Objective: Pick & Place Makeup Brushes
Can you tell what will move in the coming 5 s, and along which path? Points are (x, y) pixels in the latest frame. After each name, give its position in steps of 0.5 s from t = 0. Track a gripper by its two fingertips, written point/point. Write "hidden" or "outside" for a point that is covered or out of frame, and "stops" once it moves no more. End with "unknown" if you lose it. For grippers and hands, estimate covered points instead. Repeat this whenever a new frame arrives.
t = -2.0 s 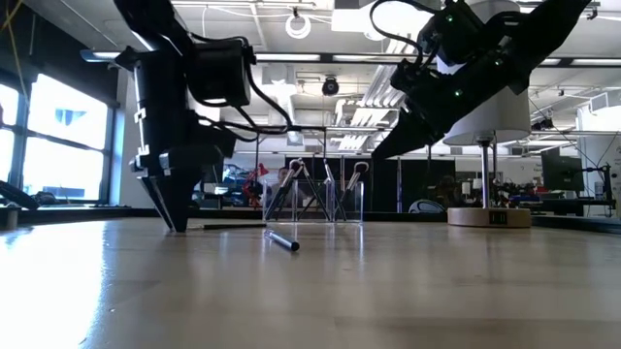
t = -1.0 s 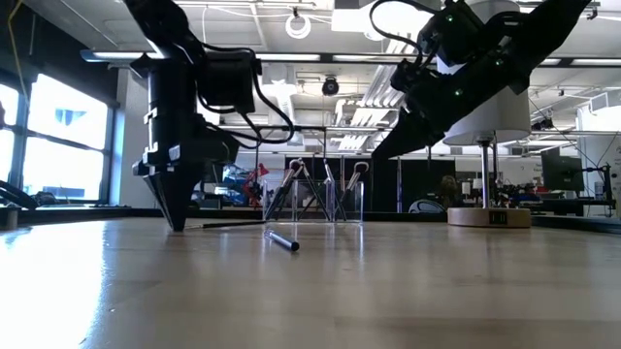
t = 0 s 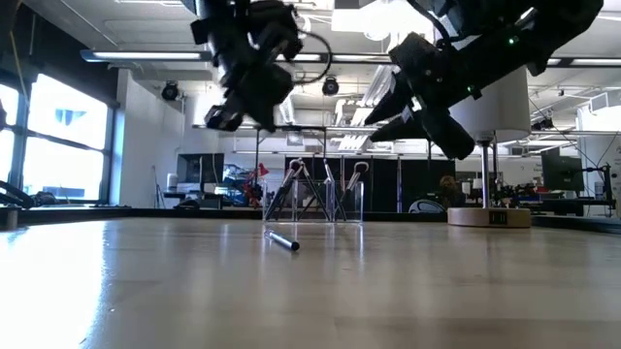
thin black makeup brush: (299, 128) (328, 114) (334, 116) (335, 110) (336, 110) (361, 129) (328, 131) (310, 167) (310, 181) (312, 188) (312, 189)
robot's left gripper: (267, 135)/(267, 135) (315, 114)/(315, 114) (312, 117)/(312, 117) (314, 106)/(314, 106) (316, 107)/(317, 106) (294, 126)/(300, 117) (229, 127)/(231, 121) (194, 143)/(196, 138) (199, 141)/(200, 138) (205, 138)/(206, 137) (220, 106)/(220, 106)
robot's right gripper: (370, 137)/(365, 122) (340, 112)/(333, 94) (344, 125)/(336, 108) (342, 121)/(338, 111) (344, 123)/(344, 122) (364, 146)/(364, 145) (305, 121)/(305, 121) (298, 153)/(298, 153) (301, 146)/(309, 149) (349, 86)/(349, 86) (400, 99)/(400, 99)

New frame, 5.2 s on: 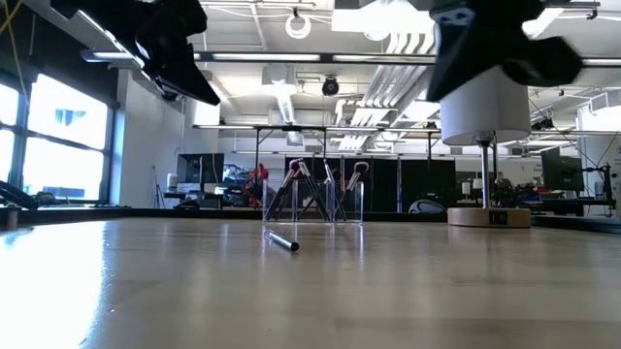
robot's right gripper: (429, 100)/(429, 100) outside outside outside (607, 249)/(607, 249) outside (610, 253)/outside outside outside outside outside

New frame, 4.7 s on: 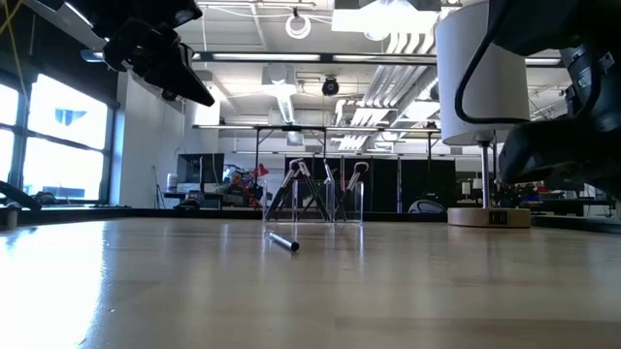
slim black and silver makeup brush: hidden hidden hidden hidden hidden hidden hidden hidden hidden (383, 195) (336, 155)
robot's left gripper: (213, 102)/(213, 102) (213, 102)/(213, 102) (213, 102)/(213, 102) (212, 103)/(212, 103) (212, 103)/(212, 103) (212, 103)/(212, 103) (212, 102)/(212, 102) (212, 101)/(212, 101) (209, 102)/(209, 102) (209, 99)/(209, 99) (242, 110)/(242, 110)
robot's right gripper: outside outside outside outside outside outside outside outside (444, 204)/(444, 204) (347, 164)/(347, 164) (313, 108)/(313, 108)

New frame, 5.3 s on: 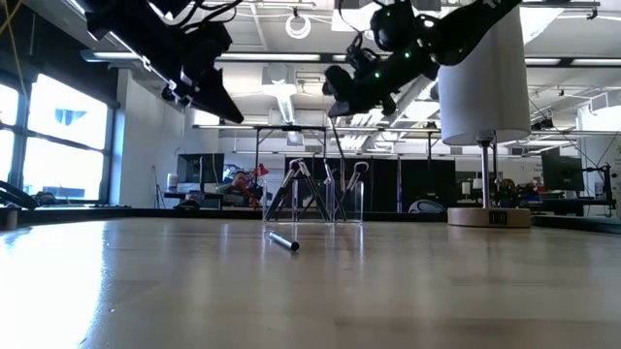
slim black and silver makeup brush: (337, 137) (339, 171) (337, 190) stops
round-tipped black and silver makeup brush: (281, 240) (281, 240) (281, 240) (281, 240) (281, 240) (281, 240) (244, 238) (226, 237) stops
robot's left gripper: (242, 120)/(242, 120) (243, 123)/(243, 123) (249, 117)/(249, 117) (255, 117)/(258, 108) (273, 138)/(288, 133) (269, 197)/(288, 193) (274, 226)/(295, 223) (272, 235)/(292, 233) (259, 181)/(280, 180) (166, 184)/(188, 186) (93, 221)/(109, 222)
robot's right gripper: (329, 111)/(329, 111) (335, 142)/(336, 142) (354, 120)/(360, 125) (418, 152)/(419, 155) (456, 180)/(456, 180) (462, 158)/(462, 158) (472, 160)/(472, 160) (474, 161)/(474, 161) (471, 160)/(471, 161) (471, 160)/(471, 161) (477, 163)/(477, 164)

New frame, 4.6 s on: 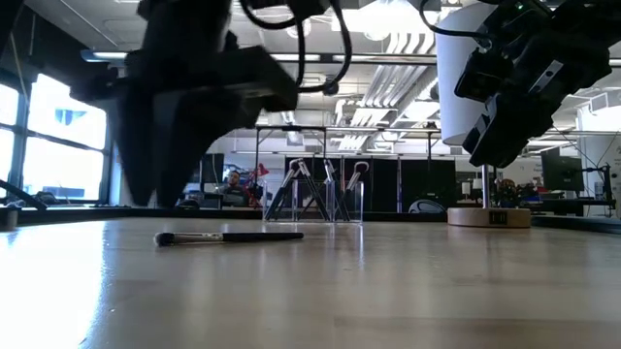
round-tipped black and silver makeup brush: (229, 238) (229, 238) (229, 238) (267, 202) (306, 167) (355, 122) (403, 80) (410, 73) (411, 72) (416, 69) (423, 95)
robot's left gripper: (144, 199)/(166, 201) (113, 215)/(129, 212) (161, 212)/(167, 209) (153, 253)/(157, 256) (165, 228)/(165, 228) (344, 120)/(345, 120) (401, 63)/(401, 63) (402, 68)/(402, 68) (403, 62)/(403, 62) (411, 43)/(411, 43) (405, 70)/(411, 59)
robot's right gripper: (471, 160)/(471, 161) (480, 166)/(480, 166) (476, 165)/(476, 165) (475, 164)/(475, 164) (461, 153)/(460, 154) (440, 133)/(432, 129) (422, 92)/(416, 78) (420, 85)/(414, 70) (415, 86)/(410, 70) (410, 85)/(407, 76) (415, 106)/(414, 104)

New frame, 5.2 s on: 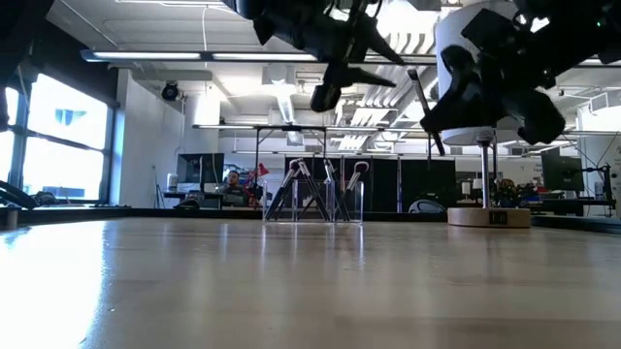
round-tipped black and silver makeup brush: (427, 112) (398, 126) (302, 132) (280, 163) (276, 188) stops
robot's left gripper: (395, 84)/(404, 66) (317, 122)/(324, 113) (256, 128)/(260, 119) (242, 127)/(245, 120) (240, 130)/(244, 124) (265, 97)/(266, 97) (243, 92)/(243, 92) (172, 106)/(172, 106) (133, 64)/(133, 64) (152, 85)/(152, 85) (152, 85)/(152, 85)
robot's right gripper: (422, 125)/(421, 123) (395, 133)/(396, 134) (290, 130)/(291, 131) (272, 162)/(275, 163) (277, 140)/(287, 141) (328, 116)/(329, 116) (393, 111)/(393, 111) (414, 91)/(414, 91) (408, 94)/(408, 94) (413, 86)/(413, 87) (489, 81)/(489, 81)

